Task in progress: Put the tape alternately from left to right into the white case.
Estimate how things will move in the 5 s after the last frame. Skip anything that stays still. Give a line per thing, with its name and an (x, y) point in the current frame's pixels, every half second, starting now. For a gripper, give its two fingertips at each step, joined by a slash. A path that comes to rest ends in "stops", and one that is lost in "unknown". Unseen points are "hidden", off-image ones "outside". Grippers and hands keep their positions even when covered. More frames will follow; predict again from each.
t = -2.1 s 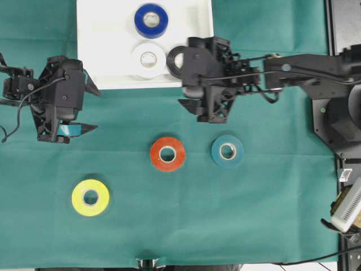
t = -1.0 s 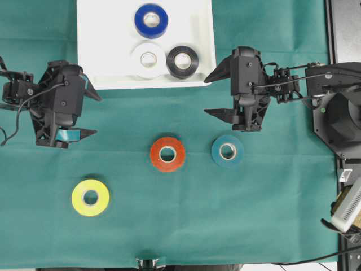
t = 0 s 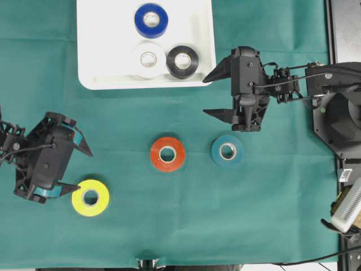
yellow tape roll: (90, 198) (90, 198) (90, 198) (90, 198) (91, 197) (93, 195) (106, 154) (114, 101) (111, 54) (109, 30) (112, 28)
robot's left gripper: (93, 152)/(78, 191) (104, 162)/(90, 198) (107, 168)/(91, 203) (104, 177)/(96, 195) (102, 182)/(98, 191) (102, 184)/(98, 194) (114, 143)/(111, 154) (119, 80)/(119, 90) (111, 34)/(114, 44) (108, 11)/(111, 21) (110, 7)/(115, 20)

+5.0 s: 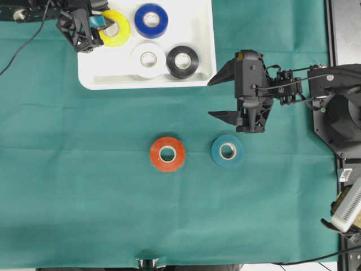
robot's left gripper: (110, 7)/(115, 20) outside/(119, 31) outside/(117, 34) (114, 42)/(117, 82) (119, 86)/(112, 127) stops
robot's right gripper: (210, 117)/(212, 82) (210, 117)/(212, 81) (210, 117)/(212, 81) (210, 117)/(212, 81) (210, 117)/(212, 81) (211, 118)/(214, 82) (223, 140)/(220, 104) (230, 152)/(226, 116) (230, 156)/(227, 122) (223, 158)/(221, 125) (222, 144)/(221, 139)

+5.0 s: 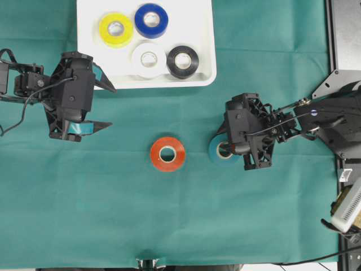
teal tape roll: (225, 150) (223, 150) (213, 139) (203, 120) (194, 87) (190, 62) (185, 36) (183, 28) stops
robot's right gripper: (221, 145)/(221, 139) (221, 142)/(221, 139) (216, 138)/(216, 134) (201, 111)/(201, 107) (195, 78)/(196, 74) (189, 53)/(190, 50) (185, 27)/(186, 24) (186, 17)/(187, 14) (183, 28)/(196, 4) (183, 38)/(198, 6) (192, 73)/(202, 37)

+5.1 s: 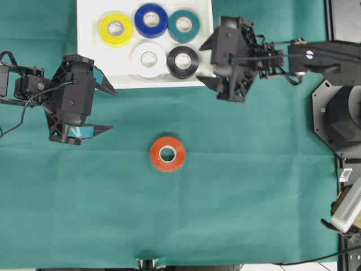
red tape roll: (168, 154) (168, 154) (168, 154) (168, 154) (168, 154) (168, 154) (167, 154) (161, 155) (150, 152) (130, 118) (116, 75)
robot's left gripper: (118, 91)/(111, 131) (118, 90)/(112, 130) (135, 104)/(132, 144) (152, 117)/(156, 153) (160, 123)/(166, 158) (162, 129)/(170, 162) (165, 140)/(167, 149) (162, 141)/(165, 150) (149, 136)/(151, 145) (130, 104)/(132, 114) (113, 57)/(117, 65)
robot's right gripper: (196, 83)/(204, 45) (209, 102)/(213, 63) (209, 102)/(213, 63) (211, 103)/(215, 64) (214, 103)/(218, 66) (216, 104)/(219, 67) stops

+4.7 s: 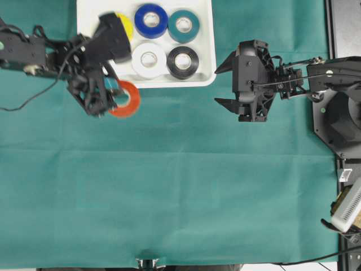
red tape roll: (121, 99) (113, 60) (108, 58) (111, 62) stops
robot's left gripper: (121, 83)/(124, 92) (109, 42)/(114, 50) (103, 37)/(111, 52) (100, 30)/(114, 59) (111, 55)/(120, 87) (120, 84)/(123, 118) (124, 94)/(125, 128) (119, 92)/(118, 127) (113, 89)/(111, 126) (102, 84)/(100, 123) (93, 82)/(91, 120)
robot's right gripper: (216, 106)/(219, 68) (216, 105)/(219, 68) (216, 106)/(219, 68) (216, 106)/(219, 68) (216, 106)/(219, 68) (214, 107)/(217, 69) (214, 112)/(216, 74) (219, 111)/(221, 72) (231, 110)/(233, 70) (248, 110)/(250, 70) (263, 109)/(265, 68)

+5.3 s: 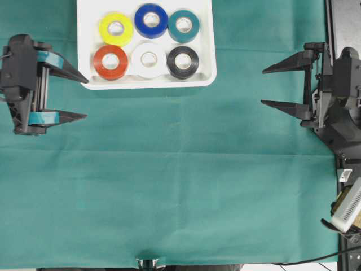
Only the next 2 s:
robot's left gripper: (87, 79)/(85, 118) (67, 75)/(64, 116) (42, 72)/(39, 113) (24, 69)/(21, 111) (19, 69)/(16, 111)

